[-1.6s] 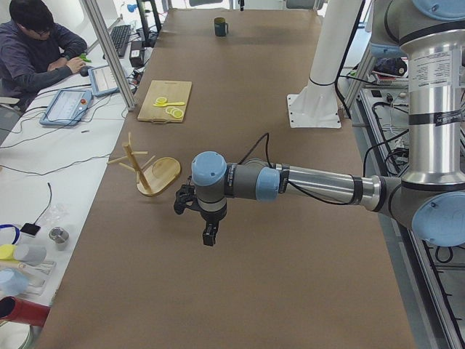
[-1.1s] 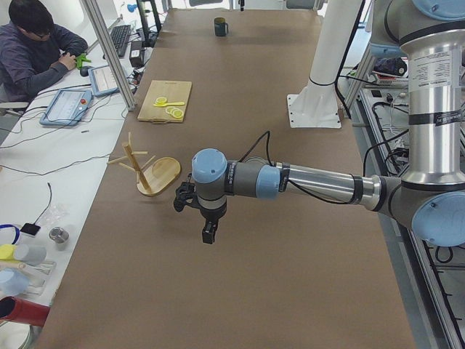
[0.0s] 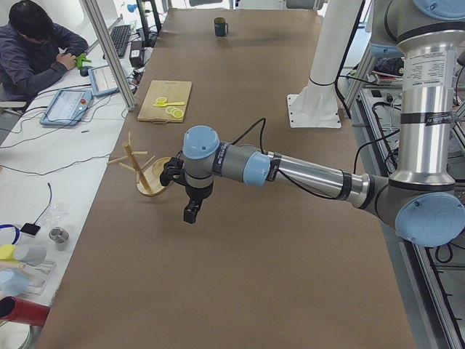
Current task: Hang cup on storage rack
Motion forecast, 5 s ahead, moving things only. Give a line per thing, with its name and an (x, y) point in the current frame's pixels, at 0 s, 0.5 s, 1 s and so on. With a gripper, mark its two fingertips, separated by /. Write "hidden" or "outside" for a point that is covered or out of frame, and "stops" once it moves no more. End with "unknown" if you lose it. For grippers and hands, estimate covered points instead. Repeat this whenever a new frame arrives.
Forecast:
dark teal mug: (221, 27) (221, 27) (221, 27) (221, 27) (221, 27) (221, 27) (219, 26) (218, 25) (215, 23) (211, 20) (210, 25)
robot's left gripper: (193, 221)/(204, 198) (175, 212)/(191, 193) (172, 210)/(189, 191) (171, 211)/(188, 193) (171, 211)/(188, 193) (171, 212)/(188, 193) (171, 212)/(188, 193) (172, 213)/(189, 194) (173, 214)/(190, 195) stops
robot's right gripper: (237, 7)/(233, 0) (235, 4)/outside (231, 7)/(228, 0) (219, 13)/(216, 6) (219, 18)/(216, 12) (221, 23)/(218, 16) (221, 23)/(220, 20) (219, 22)/(219, 21) (214, 18)/(214, 18) (213, 14)/(213, 14) (214, 21)/(215, 21)

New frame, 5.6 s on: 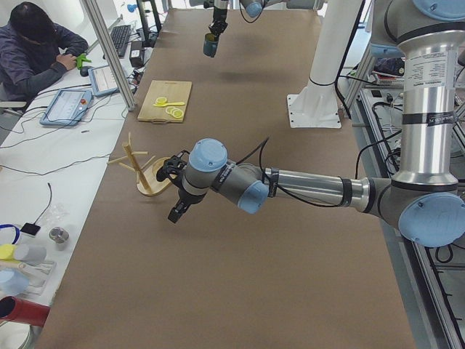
dark teal mug: (211, 45) (216, 65) (222, 84) (226, 101) stops
robot's left gripper: (175, 218)/(192, 199) (175, 220)/(191, 200) (175, 220)/(191, 201) (175, 222)/(191, 202) (174, 221)/(191, 201) (174, 219)/(189, 199) (173, 210)/(187, 189) (181, 179)/(194, 160) (192, 147)/(205, 132) (201, 134)/(213, 122) (208, 128)/(219, 117)
robot's right gripper: (216, 41)/(216, 41) (225, 61)/(225, 60) (228, 80)/(229, 80) (232, 95)/(234, 95) (230, 96)/(236, 95) (219, 80)/(232, 76) (211, 59)/(221, 52) (206, 31)/(212, 22) (213, 12)/(215, 4) (221, 9)/(222, 2) (227, 11)/(228, 4)

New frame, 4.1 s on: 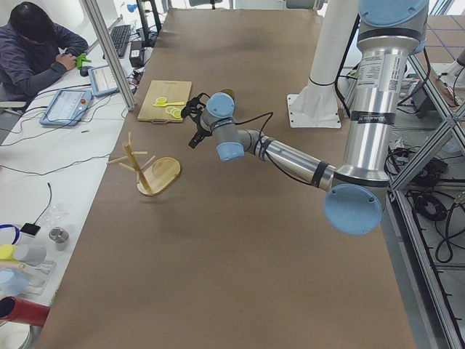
robot's left gripper: (194, 144)/(207, 129) (203, 132)/(215, 120) (210, 126)/(221, 116) (220, 122)/(230, 113) (221, 119)/(231, 111) (221, 117)/(230, 110) (221, 116)/(228, 110) (221, 113)/(226, 109) stops
robot's right gripper: (214, 10)/(216, 2) (223, 10)/(224, 3) (227, 11)/(228, 4) stops

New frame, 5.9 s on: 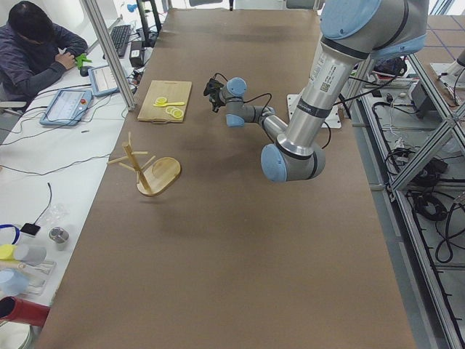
dark teal mug: (217, 91) (204, 82) (191, 73) (176, 72) (162, 84) (152, 102) (142, 111) (132, 120) (128, 127) (128, 130) (132, 125)
robot's left gripper: (214, 105)/(215, 104) (212, 97)/(212, 97) (202, 85)/(202, 84) (188, 78)/(188, 77) (177, 89)/(176, 89) (165, 101)/(164, 101) (152, 107)/(151, 107) (145, 117)/(144, 117) (144, 126)/(143, 126) (145, 130)/(144, 130) (144, 122)/(143, 122)

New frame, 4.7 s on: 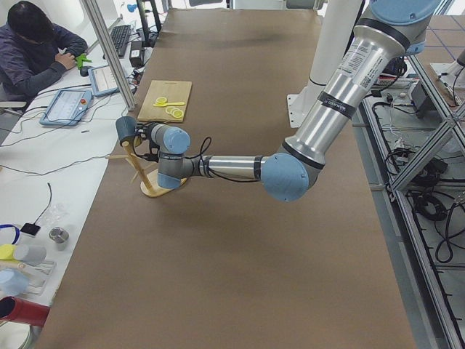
dark teal mug: (129, 132) (134, 121) (138, 112) (142, 118) (146, 123) (144, 132) (142, 138) stops
robot's left gripper: (145, 128)/(144, 128) (144, 118)/(143, 118) (155, 110)/(154, 110) (160, 114)/(159, 113) (162, 122)/(161, 122) (161, 131)/(160, 131) (158, 138)/(157, 137) (159, 140)/(153, 137) (167, 137)/(147, 128) (177, 117)/(159, 105) (195, 111)/(183, 92)

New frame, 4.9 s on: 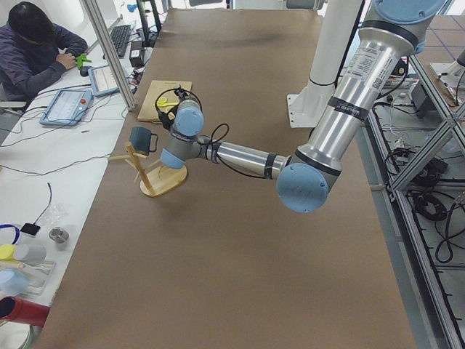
robot's left gripper: (194, 110)/(182, 92) (189, 120)/(189, 96) (183, 150)/(192, 127) (172, 160)/(185, 138) (145, 178)/(162, 157) (132, 215)/(152, 199) (135, 245)/(157, 230) (155, 252)/(172, 234) (182, 253)/(194, 230) (201, 260)/(209, 235) (207, 267)/(214, 241)

